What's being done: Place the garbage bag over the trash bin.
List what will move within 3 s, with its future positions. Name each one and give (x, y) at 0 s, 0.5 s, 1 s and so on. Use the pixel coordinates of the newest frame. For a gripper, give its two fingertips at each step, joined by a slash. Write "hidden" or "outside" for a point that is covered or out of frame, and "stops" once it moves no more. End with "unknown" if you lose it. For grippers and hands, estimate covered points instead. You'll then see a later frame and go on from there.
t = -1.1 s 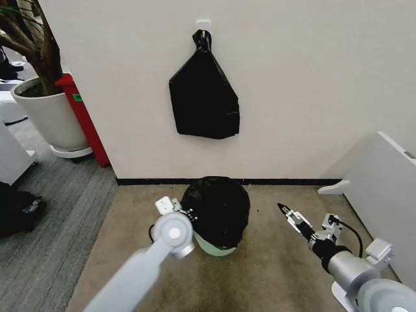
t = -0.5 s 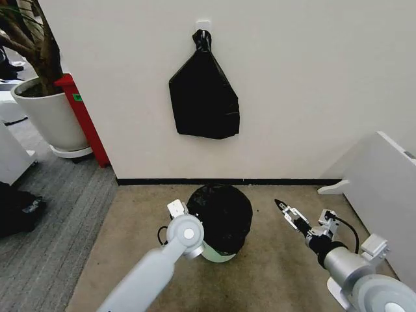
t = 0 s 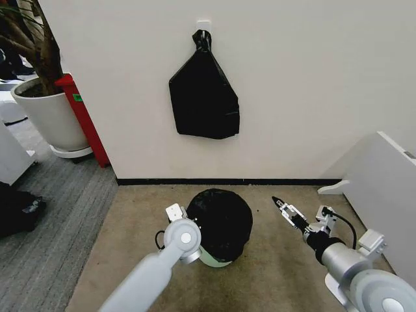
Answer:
robot's left gripper: (188, 227)/(192, 224) (177, 230)/(192, 222) (158, 199)/(180, 195) (127, 202)/(153, 209) (97, 220)/(130, 220) (93, 224)/(127, 224) (94, 224)/(128, 224)
robot's right gripper: (290, 214)/(275, 198) (287, 211)/(271, 195) (284, 206)/(263, 196) (294, 222)/(268, 222) (315, 224)/(288, 221) stops

